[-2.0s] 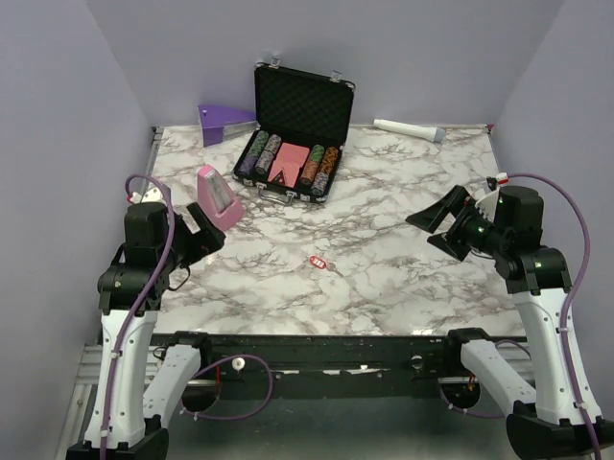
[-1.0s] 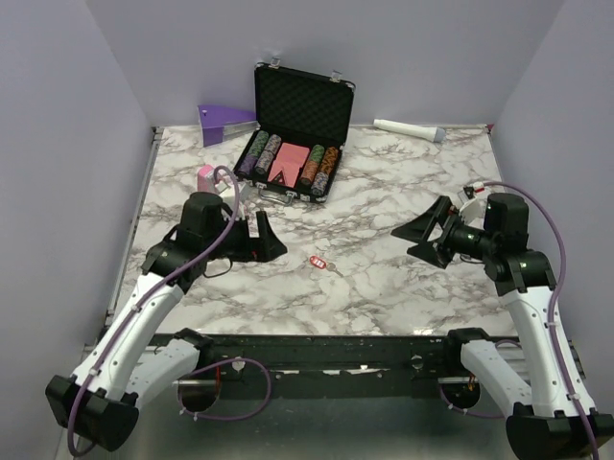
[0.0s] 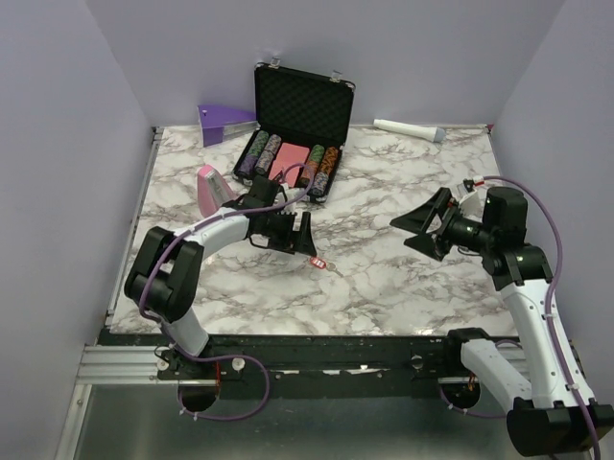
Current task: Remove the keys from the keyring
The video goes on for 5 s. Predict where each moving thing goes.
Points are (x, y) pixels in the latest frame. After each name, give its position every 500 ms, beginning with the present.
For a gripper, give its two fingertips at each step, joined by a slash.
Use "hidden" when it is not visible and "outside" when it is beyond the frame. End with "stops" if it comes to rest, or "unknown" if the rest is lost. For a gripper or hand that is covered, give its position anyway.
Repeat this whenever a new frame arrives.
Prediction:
keyring with metal key and red tag: (325, 265) (325, 265) (325, 265) (325, 265) (327, 258) (338, 228) (359, 202) (381, 206) (400, 186) (416, 168) (424, 163)
robot's left gripper: (295, 252)/(315, 255) (304, 256)/(321, 258) (310, 261)/(321, 262) (318, 263)/(325, 264) (322, 264)/(322, 264) (336, 227)/(336, 227) (354, 196)/(354, 196) (377, 195)/(377, 195) (405, 173)/(405, 173) (411, 158)/(411, 158) (424, 146)/(424, 146)
robot's right gripper: (393, 222)/(405, 241) (391, 219)/(403, 239) (391, 219)/(403, 239) (391, 219)/(403, 240) (391, 220)/(403, 240) (391, 199)/(397, 219) (422, 158)/(404, 165) (439, 163)/(407, 160) (444, 174)/(408, 164) (451, 181)/(413, 164) (455, 186)/(416, 166)

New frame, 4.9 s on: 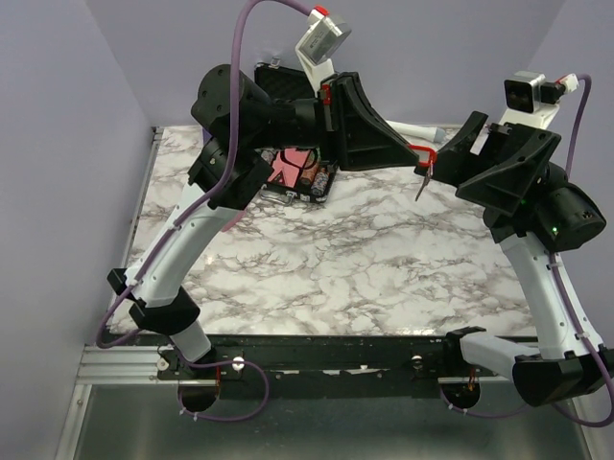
keyring with metal key and red tag: (421, 164) (430, 160) (436, 159) (435, 158) (429, 158) (427, 159) (426, 160) (421, 162) (419, 162) (419, 162) (412, 168)
robot's left gripper: (418, 150)/(418, 150) (434, 144)/(434, 144) (434, 144)/(434, 144) (431, 142)/(431, 142) (422, 144)/(422, 144) (420, 143)/(420, 143) (417, 145)/(417, 145) (411, 147)/(411, 147) (412, 146)/(412, 146) (409, 145)/(409, 145) (408, 149)/(408, 149)
robot's right gripper: (455, 186)/(416, 166) (451, 184)/(415, 166) (441, 179)/(422, 170) (445, 180)/(418, 168) (443, 180)/(420, 169) (435, 173)/(425, 169) (432, 169)/(424, 167) (430, 167)/(422, 165) (430, 167)/(421, 165) (425, 164)/(422, 164) (421, 164)/(421, 164)

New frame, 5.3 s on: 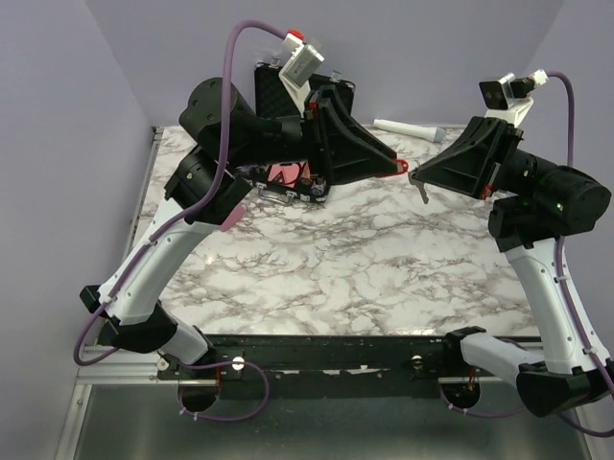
keyring with metal key and red tag: (405, 175) (386, 181) (294, 235) (320, 285) (322, 283) (321, 272) (321, 269) (322, 276) (324, 282) (325, 277) (325, 262)
robot's left gripper: (396, 151)/(397, 159) (314, 166)/(323, 201) (289, 174)/(309, 200) (267, 240)/(275, 260) (300, 249)/(304, 263) (311, 251)/(312, 261) (315, 254)/(315, 254) (316, 255)/(316, 255) (319, 268)/(319, 268) (327, 276)/(327, 276) (324, 251)/(331, 275)
robot's right gripper: (414, 170)/(414, 170) (386, 175)/(386, 175) (297, 230)/(297, 230) (318, 275)/(318, 275) (318, 273)/(318, 273) (320, 264)/(320, 264) (317, 261)/(317, 261) (318, 261)/(318, 261) (320, 271)/(320, 271) (325, 279)/(325, 279) (322, 268)/(322, 268)

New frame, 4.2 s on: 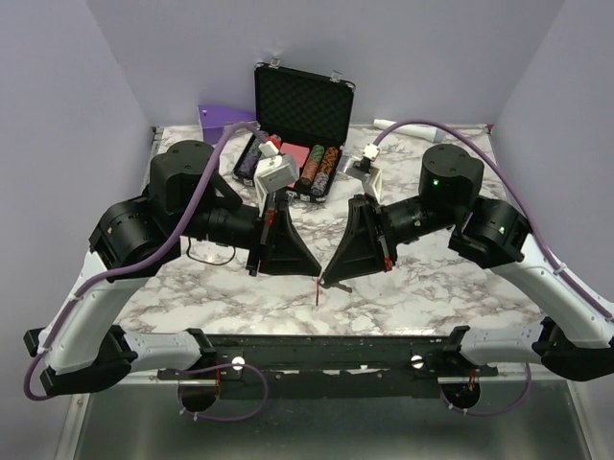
keyring with metal key and red tag: (325, 287) (325, 272) (324, 257) (326, 248) (324, 240) (321, 246) (324, 256) (328, 269) (331, 282) (334, 290) (333, 268)
robot's left gripper: (322, 272)/(322, 272) (329, 277)/(329, 277) (307, 235)/(317, 263) (289, 218)/(296, 233) (313, 209)/(316, 216) (317, 215)/(317, 215) (321, 235)/(321, 235) (324, 258)/(324, 258) (330, 277)/(330, 277) (328, 270)/(330, 282) (277, 236)/(281, 266)
robot's right gripper: (322, 275)/(322, 275) (326, 281)/(326, 281) (321, 262)/(321, 262) (326, 235)/(326, 235) (321, 229)/(321, 229) (320, 228)/(320, 228) (321, 243)/(321, 243) (325, 264)/(325, 264) (330, 281)/(330, 281) (330, 282)/(330, 282) (336, 261)/(336, 261)

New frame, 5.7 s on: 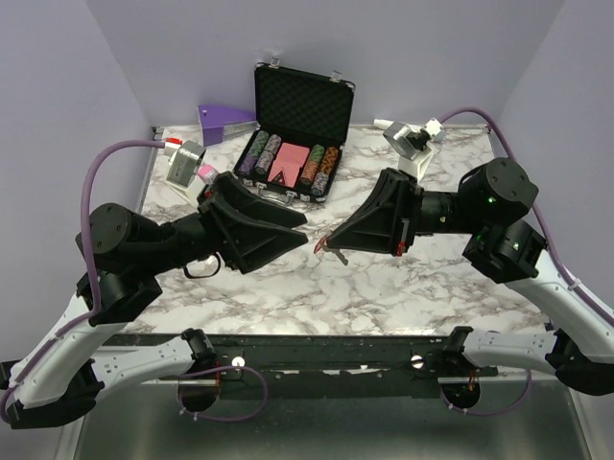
keyring with metal key and red tag: (328, 247) (328, 247) (328, 246) (328, 259) (331, 280) (335, 290) (331, 276) (314, 263) (300, 258) (295, 264) (298, 264)
robot's left gripper: (308, 215)/(310, 231) (320, 219)/(322, 228) (325, 222)/(325, 222) (326, 238)/(326, 238) (331, 262)/(331, 262) (335, 274)/(335, 274) (315, 253)/(322, 276) (259, 224)/(275, 259) (285, 229)/(296, 242) (291, 227)/(297, 234) (295, 231)/(299, 234)
robot's right gripper: (327, 239)/(327, 239) (327, 239)/(327, 239) (326, 239)/(326, 239) (326, 249)/(326, 249) (326, 272)/(326, 272) (331, 284)/(331, 284) (325, 274)/(325, 274) (316, 255)/(316, 255) (303, 249)/(303, 249) (295, 258)/(295, 258) (294, 259)/(294, 259)

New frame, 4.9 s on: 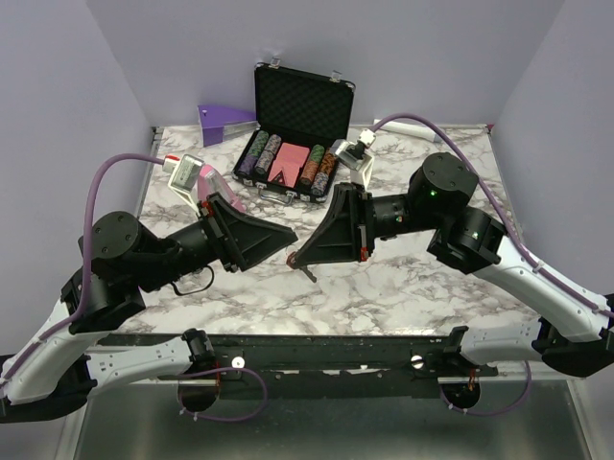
keyring with metal key and red tag: (298, 264) (296, 265) (293, 266) (296, 265) (296, 264) (296, 265) (297, 266) (298, 269) (302, 279) (305, 287) (312, 291)
robot's left gripper: (295, 230)/(298, 233) (301, 235)/(302, 236) (301, 237)/(302, 239) (299, 243)/(300, 244) (302, 240)/(303, 242) (302, 239)/(303, 239) (300, 240)/(300, 240) (304, 246)/(304, 246) (310, 261)/(310, 261) (312, 272)/(312, 272) (317, 275)/(317, 275)
robot's right gripper: (295, 259)/(295, 259) (294, 259)/(294, 259) (293, 261)/(293, 261) (293, 258)/(293, 258) (295, 257)/(295, 257) (295, 257)/(295, 257) (295, 256)/(295, 256) (297, 259)/(297, 259) (299, 272)/(299, 272) (303, 281)/(303, 281) (309, 285)/(309, 285)

